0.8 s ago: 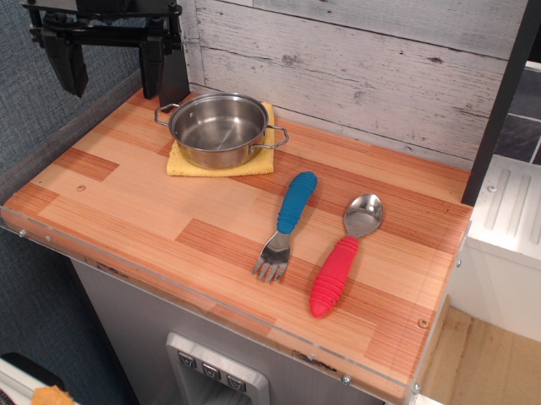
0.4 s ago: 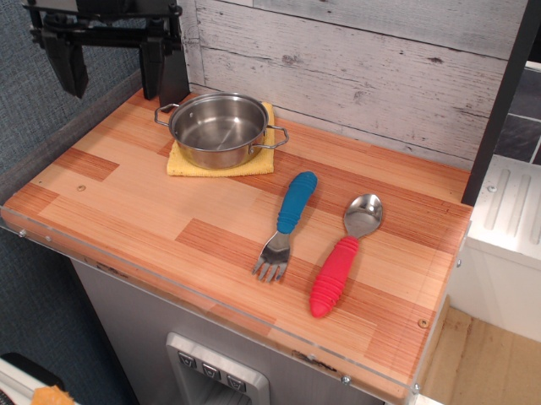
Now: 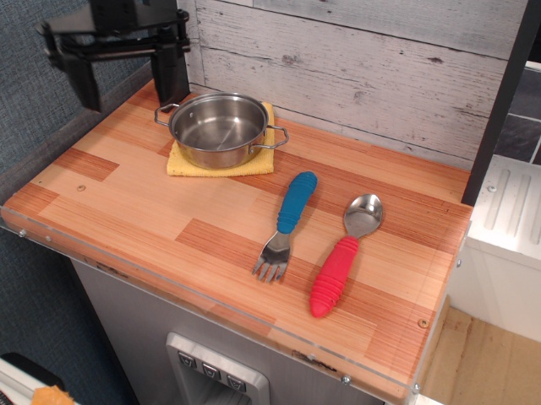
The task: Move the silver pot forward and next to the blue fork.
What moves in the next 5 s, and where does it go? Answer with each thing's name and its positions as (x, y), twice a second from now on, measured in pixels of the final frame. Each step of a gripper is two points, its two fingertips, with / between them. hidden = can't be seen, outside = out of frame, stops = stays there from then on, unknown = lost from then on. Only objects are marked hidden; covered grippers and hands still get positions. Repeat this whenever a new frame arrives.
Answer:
silver pot: (220, 131) (220, 131) (220, 131) (220, 131) (220, 131) (219, 115) (218, 98) (209, 115) (195, 152) (192, 191) (196, 217)
black robot gripper: (96, 111)/(167, 104) (134, 128)/(192, 111) (172, 145)/(216, 118) (179, 161)/(219, 133) (184, 168)/(218, 146) (184, 154)/(207, 138) (184, 139)/(196, 130) (171, 157)/(181, 150) (150, 196)/(163, 189) (145, 235)/(158, 227) (149, 262)/(161, 254)

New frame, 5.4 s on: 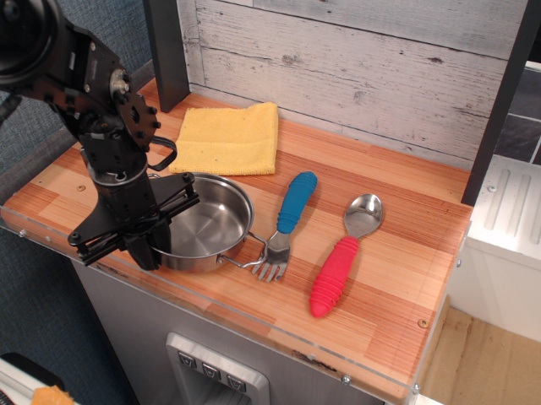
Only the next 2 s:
black robot gripper: (151, 269)/(165, 260) (141, 261)/(171, 245) (114, 231)/(173, 206) (139, 178)/(214, 165) (193, 135)/(271, 138)

